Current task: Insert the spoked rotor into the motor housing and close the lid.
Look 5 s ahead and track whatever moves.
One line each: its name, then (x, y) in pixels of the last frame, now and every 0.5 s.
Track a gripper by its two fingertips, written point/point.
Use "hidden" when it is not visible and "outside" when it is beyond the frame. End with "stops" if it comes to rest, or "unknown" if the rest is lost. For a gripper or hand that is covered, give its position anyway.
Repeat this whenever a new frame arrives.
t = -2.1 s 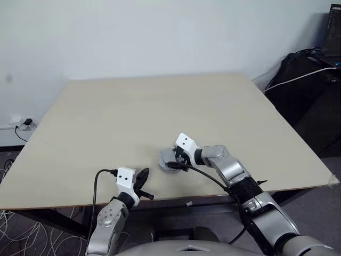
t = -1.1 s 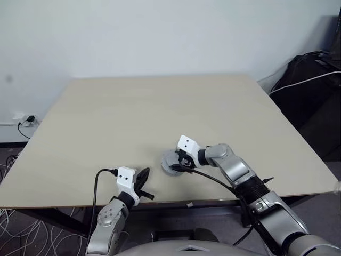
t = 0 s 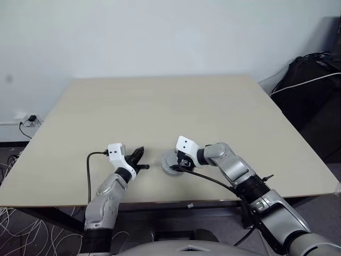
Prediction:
left gripper: (143, 147)/(142, 153) (161, 154)/(158, 159) (165, 158)/(162, 163) (166, 157)/(163, 162) (167, 157)/(164, 161) (168, 157)/(165, 161) (169, 157)/(166, 162) (170, 158)/(167, 162) (169, 158)/(166, 162) stops
right gripper: (170, 167)/(175, 151) (169, 167)/(175, 151) (169, 167)/(177, 151) (170, 167)/(179, 151) (171, 163)/(181, 149) (170, 148)/(183, 142) (177, 152)/(188, 150) (185, 153)/(189, 153) (184, 163)/(189, 164) (178, 155)/(189, 167) (178, 158)/(187, 168)

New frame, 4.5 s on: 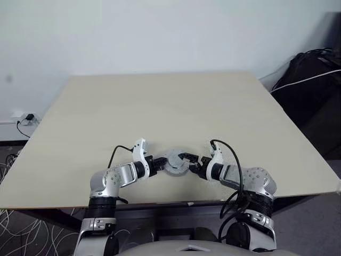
left gripper: (168, 159)/(165, 163) (167, 160)/(164, 164) (167, 160)/(163, 165) (167, 161)/(164, 166) (172, 162)/(168, 167) (165, 162)/(161, 167) (155, 159)/(151, 166) (156, 161)/(152, 166) (157, 161)/(154, 167) stops
right gripper: (178, 155)/(189, 167) (178, 158)/(187, 168) (179, 161)/(185, 168) (179, 160)/(186, 163) (181, 142)/(197, 134) (173, 150)/(185, 135) (168, 160)/(177, 144) (168, 162)/(175, 147) stops

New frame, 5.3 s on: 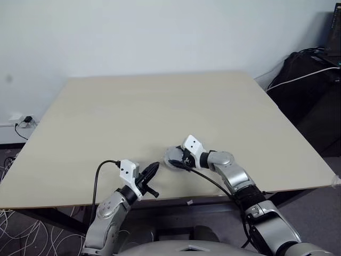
left gripper: (159, 162)/(156, 168) (158, 161)/(155, 167) (150, 147)/(147, 152) (167, 155)/(163, 160) (169, 155)/(166, 160) (170, 155)/(167, 160) (171, 155)/(168, 161) (170, 155)/(167, 161) (170, 156)/(167, 161) (167, 156)/(165, 161) (165, 156)/(163, 161)
right gripper: (169, 161)/(176, 147) (169, 161)/(177, 147) (169, 161)/(177, 147) (169, 162)/(177, 148) (169, 162)/(177, 148) (169, 164)/(179, 149) (188, 145)/(202, 140) (182, 152)/(195, 155) (178, 157)/(189, 166) (178, 158)/(186, 167) (177, 160)/(184, 167)

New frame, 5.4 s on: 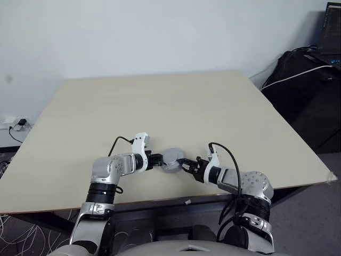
gray round lid: (172, 159) (170, 158) (165, 148) (159, 147) (154, 155) (150, 160) (148, 162) (139, 153) (130, 140) (126, 136) (125, 138)
gray motor housing: (172, 162) (171, 160) (165, 151) (159, 150) (154, 158) (151, 163) (148, 166) (140, 156) (131, 142) (127, 139) (125, 140)
left gripper: (163, 156)/(161, 161) (159, 153)/(157, 158) (146, 153)/(143, 159) (144, 151)/(143, 161) (148, 150)/(147, 163) (147, 151)/(146, 165) (146, 154)/(145, 168) (138, 145)/(138, 157) (129, 132)/(129, 143) (125, 128)/(126, 139) (124, 128)/(125, 139)
right gripper: (177, 161)/(182, 167) (176, 159)/(181, 166) (171, 151)/(176, 158) (165, 149)/(171, 157) (160, 157)/(166, 165) (160, 158)/(166, 165) (162, 154)/(168, 161) (170, 157)/(183, 156) (171, 161)/(187, 149) (167, 162)/(183, 147) (167, 162)/(184, 148)

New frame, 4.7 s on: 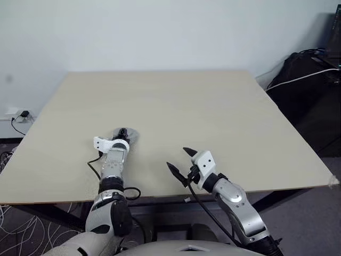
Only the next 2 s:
left gripper: (124, 128)/(125, 139) (125, 127)/(125, 140) (119, 139)/(119, 148) (111, 161)/(137, 159) (102, 155)/(126, 154)
right gripper: (166, 162)/(183, 147) (168, 162)/(184, 148) (167, 161)/(183, 147) (178, 162)/(196, 152) (199, 159)/(221, 154)

